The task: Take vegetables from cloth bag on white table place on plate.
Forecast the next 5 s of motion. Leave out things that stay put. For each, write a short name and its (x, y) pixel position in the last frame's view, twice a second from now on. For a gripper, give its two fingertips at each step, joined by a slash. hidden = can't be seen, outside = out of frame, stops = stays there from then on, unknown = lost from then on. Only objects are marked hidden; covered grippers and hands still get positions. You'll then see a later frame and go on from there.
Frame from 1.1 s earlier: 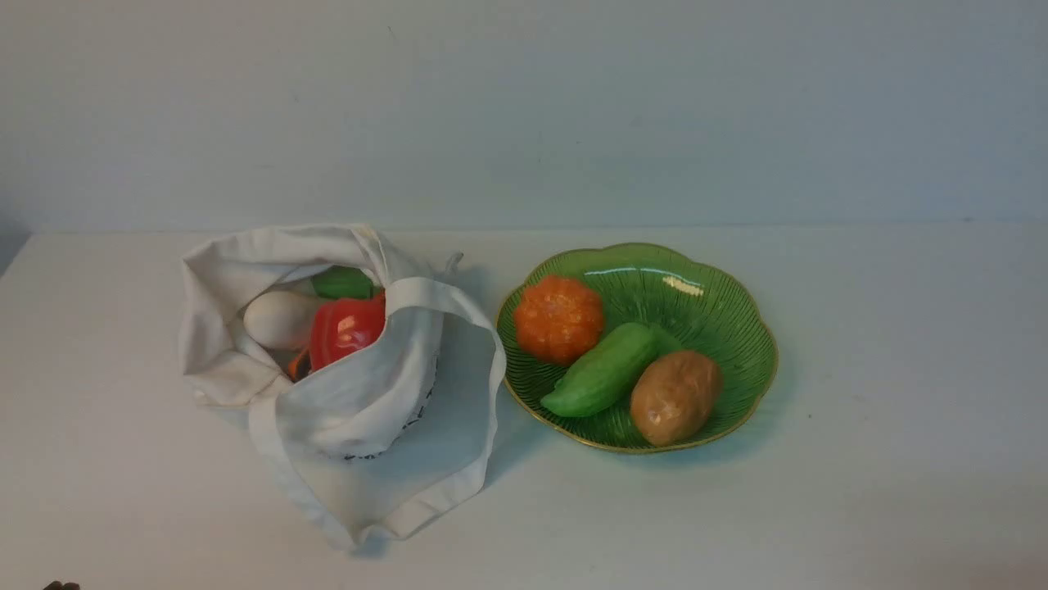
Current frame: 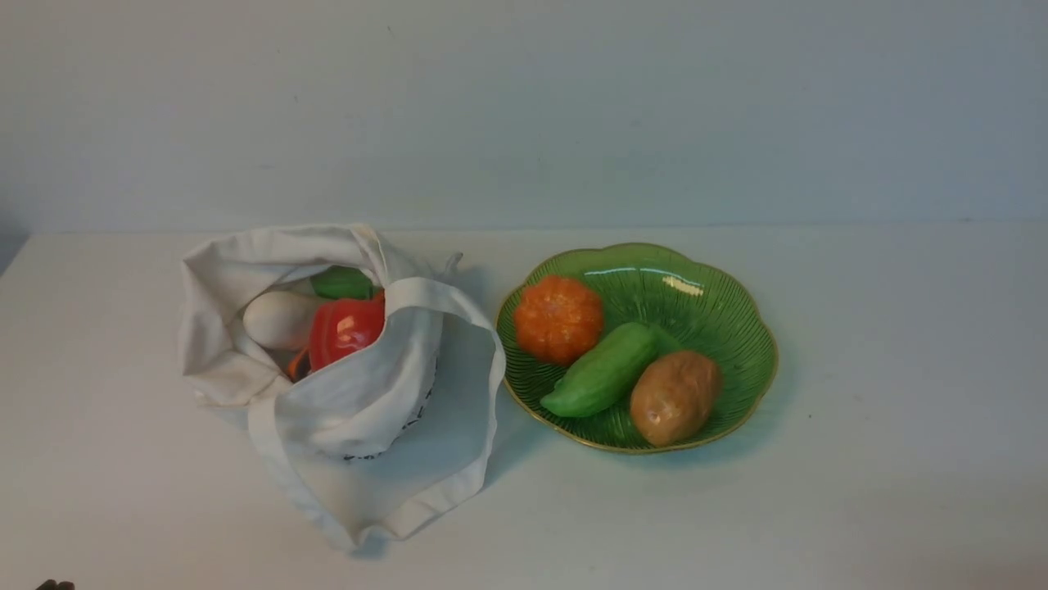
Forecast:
red bell pepper: (350, 339) (350, 339) (350, 339) (350, 339) (351, 340) (351, 342) (352, 345) (339, 327) (314, 293) (374, 270) (602, 268)
robot's left gripper: outside (0, 491)/(0, 491) outside (261, 292)/(261, 292) (306, 269)/(338, 281) (312, 301)/(379, 321) (335, 325)/(397, 338) (351, 331)/(407, 339) (341, 319)/(396, 330) (249, 173)/(321, 199) (567, 186)/(638, 225)

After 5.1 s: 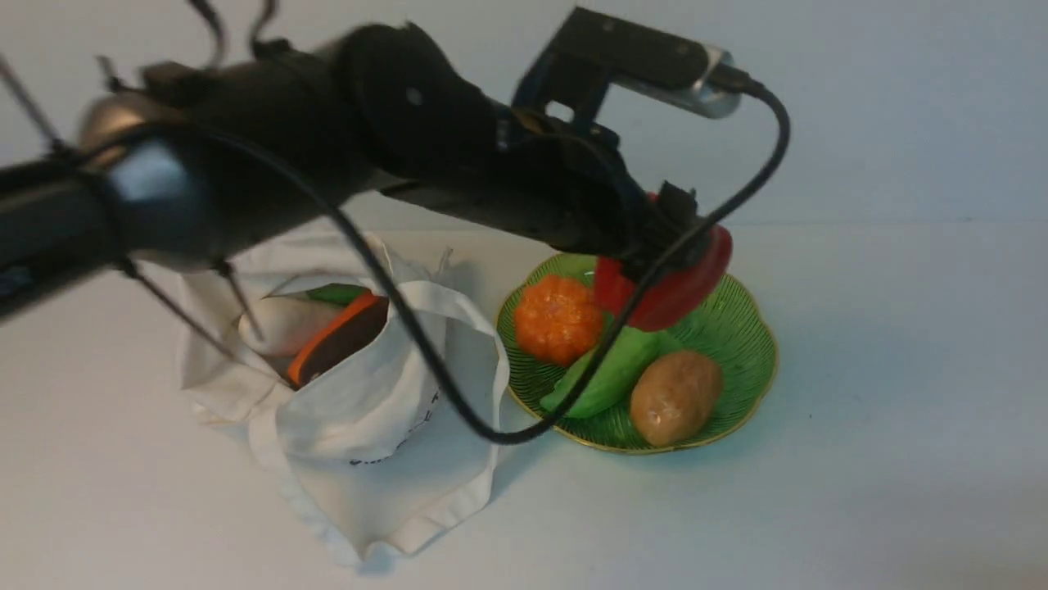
red bell pepper: (663, 267) (690, 296) (664, 306) (690, 326) (707, 334) stops
robot's left gripper: (625, 208)/(696, 242) (676, 254)/(737, 281) (640, 254)/(702, 282) (655, 224)/(713, 249) (502, 3)/(502, 3) outside (95, 216)/(95, 216) (53, 285)/(53, 285) outside outside outside

